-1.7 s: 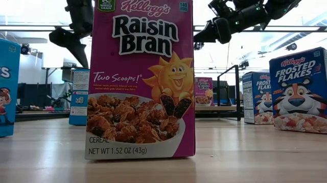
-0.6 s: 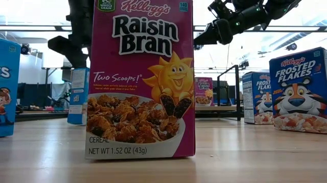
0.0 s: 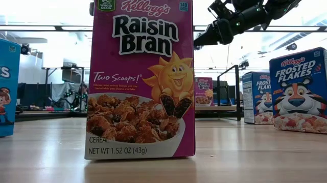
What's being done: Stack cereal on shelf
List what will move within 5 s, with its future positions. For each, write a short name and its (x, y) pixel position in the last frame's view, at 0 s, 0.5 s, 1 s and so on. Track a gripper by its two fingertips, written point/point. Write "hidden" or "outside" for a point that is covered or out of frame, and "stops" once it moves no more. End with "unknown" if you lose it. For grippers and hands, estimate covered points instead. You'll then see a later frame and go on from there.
robot's left gripper: (125, 29)/(129, 26) (140, 35)/(139, 35) (147, 64)/(146, 66) (148, 73)/(147, 74) (146, 79)/(145, 78) (145, 79)/(144, 79) (145, 76)/(144, 76) (158, 65)/(160, 64) (156, 77)/(157, 76) (151, 78)/(152, 78) (150, 77)/(151, 77)
robot's right gripper: (190, 45)/(190, 45) (193, 51)/(193, 51) (195, 53)/(195, 53) stops

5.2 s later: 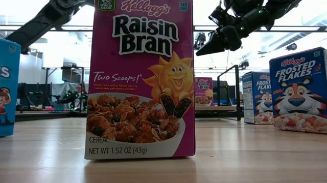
blue Frosted Flakes box: (261, 98) (261, 98) (261, 98) (261, 98) (261, 98) (261, 98) (261, 98) (261, 97) (262, 95) (229, 83) (187, 69)
robot's left gripper: (151, 72)/(152, 72) (163, 42)/(163, 40) (157, 29)/(157, 26) (146, 17)/(145, 14) (142, 15)/(142, 12) (142, 15)/(142, 12) (142, 16)/(142, 12) (142, 16)/(142, 12) (142, 16)/(141, 13) (142, 16)/(141, 13) (139, 10)/(138, 7)
robot's right gripper: (196, 54)/(196, 54) (196, 54)/(196, 54) (198, 46)/(198, 46) (227, 50)/(227, 50) (250, 52)/(248, 54) (271, 66)/(259, 72) (271, 74)/(258, 78) (269, 78)/(259, 81) (269, 77)/(260, 80) (233, 40)/(230, 46) (186, 51)/(186, 52)

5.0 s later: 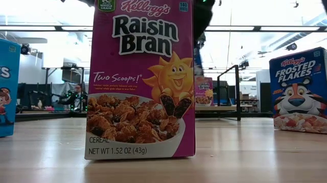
robot's left gripper: (139, 10)/(138, 7) outside outside (124, 0)/outside (124, 1)/outside (124, 1)/outside (123, 13)/(121, 9) (139, 25)/(139, 21) (166, 55)/(167, 53) (169, 81)/(171, 80) (166, 84)/(168, 84)
robot's right gripper: (186, 51)/(186, 52) (170, 67)/(171, 68) (171, 68)/(171, 69) (170, 90)/(171, 90) (171, 96)/(171, 96) (174, 96)/(174, 96) (179, 72)/(179, 72) (184, 67)/(184, 67) (182, 65)/(182, 65) stops

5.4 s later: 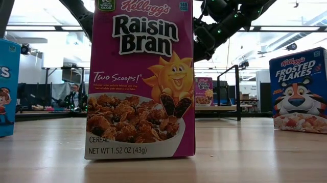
blue Frosted Flakes box: hidden hidden hidden hidden hidden hidden (191, 100) (190, 115) stops
robot's left gripper: (167, 85)/(167, 85) (169, 84)/(169, 84) (169, 93)/(169, 93) (169, 93)/(169, 93) (169, 93)/(169, 93) (169, 93)/(169, 93) (169, 93)/(169, 93) (171, 92)/(171, 92) (167, 97)/(167, 97) (168, 99)/(168, 99) (167, 77)/(167, 77)
robot's right gripper: (182, 64)/(182, 64) (182, 64)/(182, 64) (182, 64)/(182, 64) (182, 64)/(183, 64) (184, 54)/(186, 59) (179, 61)/(181, 69) (179, 64)/(181, 74) (183, 50)/(184, 63) (205, 73)/(207, 78) (219, 94)/(219, 94) (214, 84)/(214, 84)

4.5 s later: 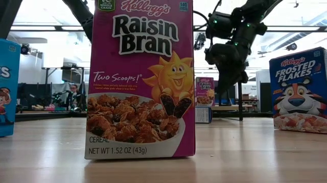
blue Frosted Flakes box: (190, 115) (190, 115) (190, 115) (192, 115) (202, 116) (208, 116) stops
robot's left gripper: (168, 99)/(168, 99) (167, 79)/(167, 79) (160, 30)/(160, 30) (153, 13)/(153, 13) (165, 35)/(165, 35) (188, 73)/(188, 73) (188, 69)/(188, 69) (181, 72)/(181, 72) (189, 61)/(189, 61) (183, 81)/(183, 81) (184, 91)/(184, 91)
robot's right gripper: (219, 94)/(220, 94) (214, 84)/(214, 84) (203, 88)/(203, 88) (203, 107)/(203, 107) (222, 99)/(222, 99) (238, 73)/(238, 73) (240, 74)/(240, 74) (240, 74)/(240, 74) (240, 74)/(240, 74) (246, 80)/(246, 80) (237, 84)/(237, 84)

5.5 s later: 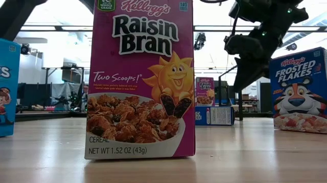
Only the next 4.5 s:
blue Frosted Flakes box: (208, 116) (207, 115) (200, 106) (182, 88) hidden hidden hidden hidden hidden hidden
robot's left gripper: (184, 98)/(184, 98) (183, 100)/(183, 100) (180, 102)/(180, 102) (172, 109)/(172, 109) (167, 95)/(167, 95) (166, 45)/(166, 45) (167, 24)/(167, 24) (162, 6)/(162, 6) outside outside
robot's right gripper: (235, 91)/(235, 91) (233, 92)/(233, 92) (233, 92)/(233, 92) (230, 90)/(230, 90) (222, 80)/(222, 80) (206, 45)/(206, 45) (194, 48)/(194, 48) (193, 47)/(193, 47) (196, 49)/(186, 48) (186, 62)/(173, 60)

